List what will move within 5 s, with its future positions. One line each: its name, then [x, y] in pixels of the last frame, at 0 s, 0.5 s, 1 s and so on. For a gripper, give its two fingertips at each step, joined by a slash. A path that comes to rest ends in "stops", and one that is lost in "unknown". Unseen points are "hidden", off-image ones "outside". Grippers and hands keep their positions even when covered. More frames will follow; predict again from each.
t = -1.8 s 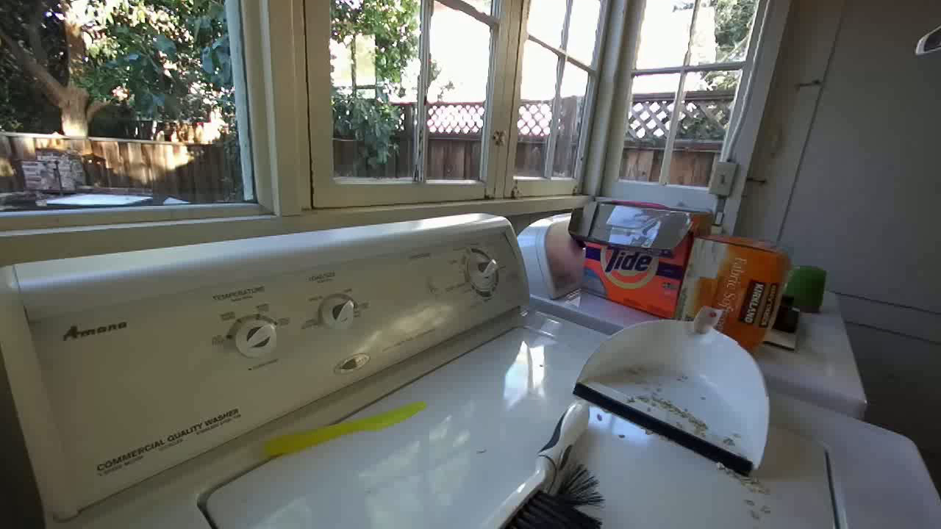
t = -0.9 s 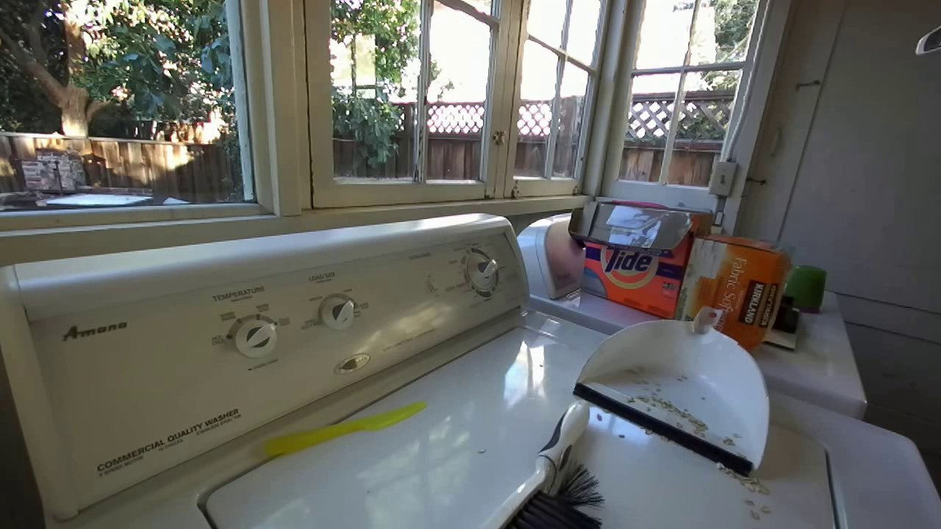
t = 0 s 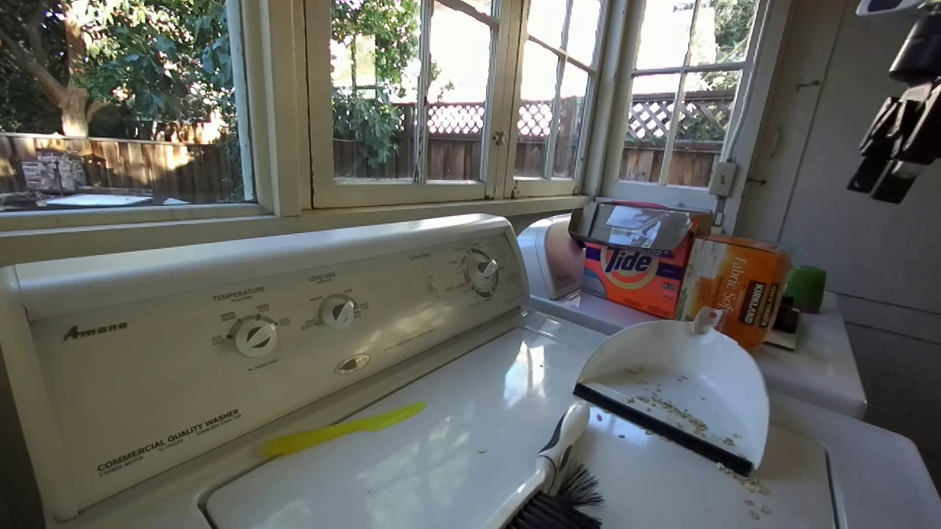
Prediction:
gripper: [857, 191]/[882, 202] [759, 194]/[808, 216] [722, 196]/[786, 222] [700, 182]/[772, 215] [665, 228]/[768, 276] [629, 283]/[738, 322] [601, 329]/[711, 363] [595, 375]/[702, 412] [592, 383]/[694, 425] [584, 374]/[670, 422] [559, 407]/[634, 464]

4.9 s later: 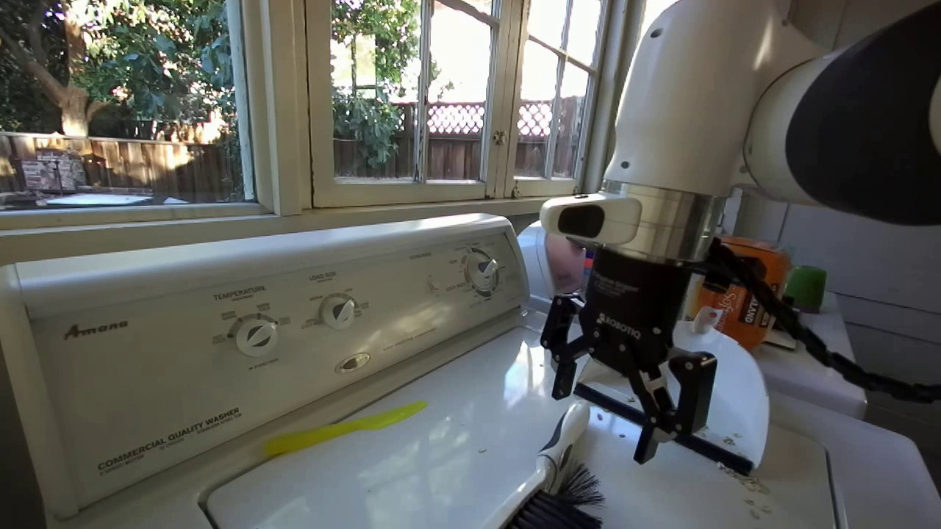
white hand brush with black bristles: [538, 497] [538, 497] [538, 497] [538, 497] [538, 497] [538, 497] [538, 497] [499, 489] [460, 481] [439, 474] [454, 468]
gripper: [562, 397]/[639, 453] [552, 420]/[624, 478] [554, 406]/[615, 460] [552, 405]/[608, 459] [552, 399]/[604, 451] [553, 397]/[603, 447] [559, 420]/[604, 462] [564, 438]/[581, 454] [553, 427]/[570, 444] [544, 391]/[560, 411] [557, 378]/[574, 401]

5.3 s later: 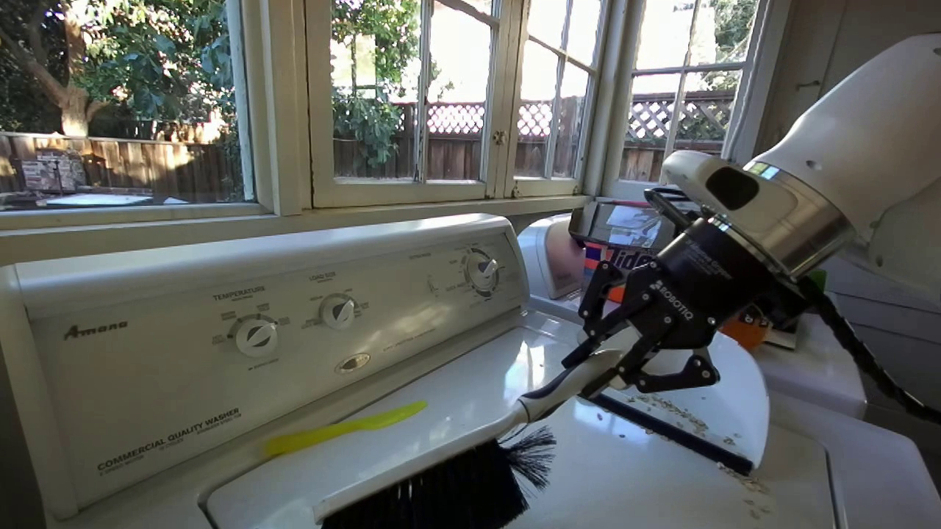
white hand brush with black bristles: [462, 464] [479, 469] [470, 454] [493, 460] [541, 485] [584, 507] [609, 505] [625, 490] [641, 476] [655, 455] [649, 446]
gripper: [567, 370]/[585, 394] [578, 377]/[597, 403] [567, 341]/[585, 366] [568, 344]/[585, 373] [594, 364]/[611, 397] [622, 399]/[640, 434] [638, 419]/[656, 451] [637, 391]/[654, 419] [664, 359]/[679, 383] [683, 334]/[698, 356] [685, 322]/[699, 346]

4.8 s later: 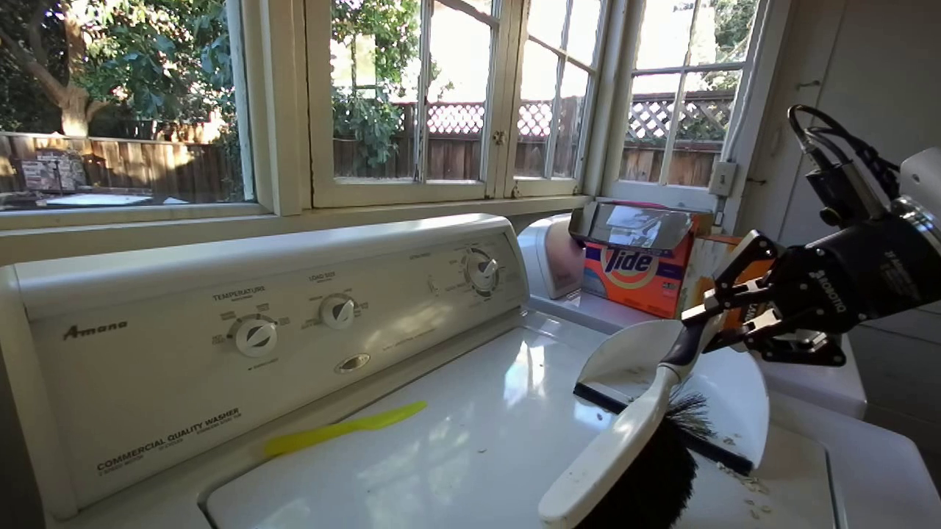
white hand brush with black bristles: [647, 444] [653, 449] [660, 457] [659, 477] [617, 483] [591, 493] [575, 493] [567, 486] [579, 472] [619, 465] [644, 445]
gripper: [684, 325]/[699, 347] [687, 317]/[701, 343] [698, 328]/[712, 359] [682, 349]/[697, 381] [648, 363]/[663, 395] [615, 385]/[631, 417] [593, 407]/[610, 438] [591, 394]/[606, 423] [614, 371]/[629, 396] [656, 355]/[671, 379] [695, 336]/[709, 358]

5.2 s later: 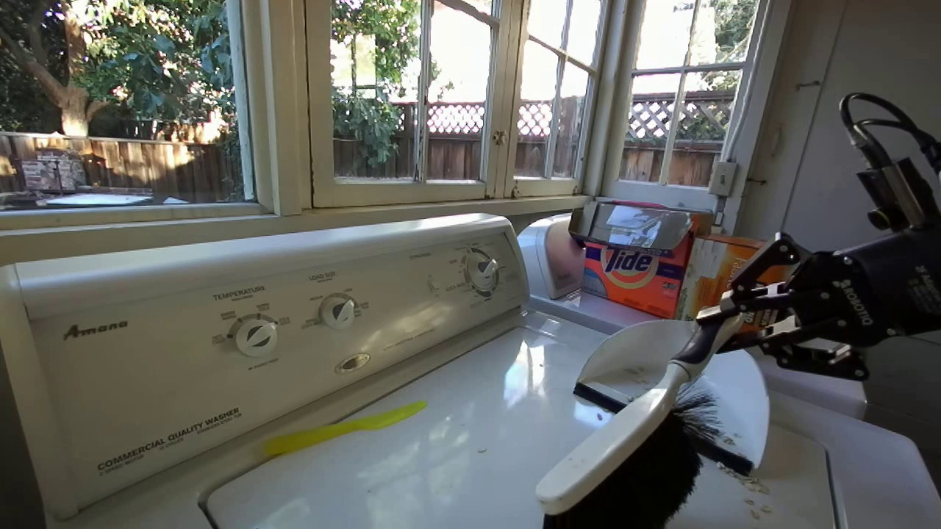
white hand brush with black bristles: [651, 435] [624, 445] [706, 479] [739, 497] [732, 479] [717, 464] [729, 451] [706, 453] [677, 457] [649, 461] [673, 476]
gripper: [699, 324]/[713, 347] [696, 310]/[709, 339] [715, 373]/[732, 402] [737, 401]/[757, 429] [734, 376]/[753, 401] [744, 354]/[761, 377] [779, 356]/[798, 379] [780, 324]/[797, 349] [767, 302]/[784, 330] [731, 338]/[752, 369] [714, 380]/[739, 413]

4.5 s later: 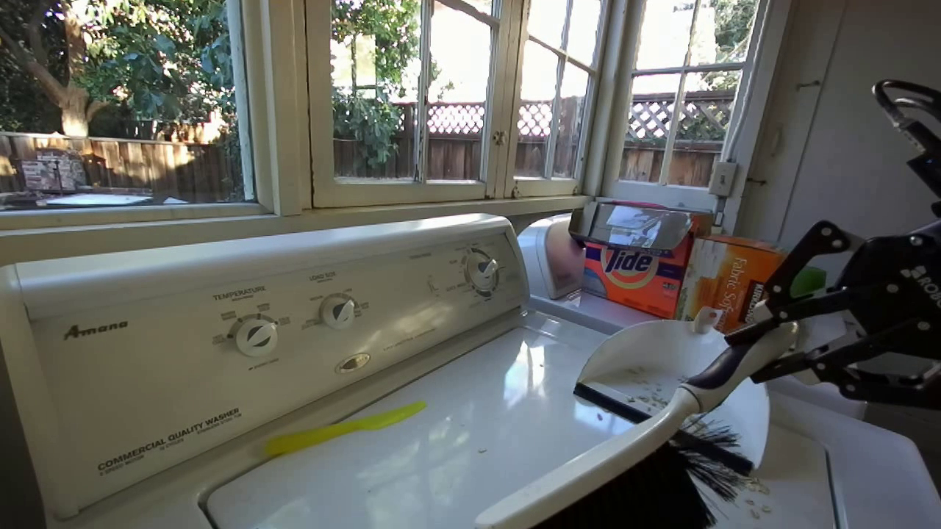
white hand brush with black bristles: [647, 461] [675, 477] [702, 493] [693, 491] [691, 469] [708, 436] [743, 416] [767, 402] [777, 383] [753, 365] [741, 377]
gripper: [729, 340]/[751, 371] [714, 383]/[739, 415] [727, 408]/[752, 436] [745, 404]/[768, 431] [765, 380]/[786, 406] [797, 355]/[816, 381] [841, 342]/[861, 368] [879, 335]/[899, 361] [891, 326]/[908, 351] [880, 313]/[894, 338] [852, 292]/[866, 319]

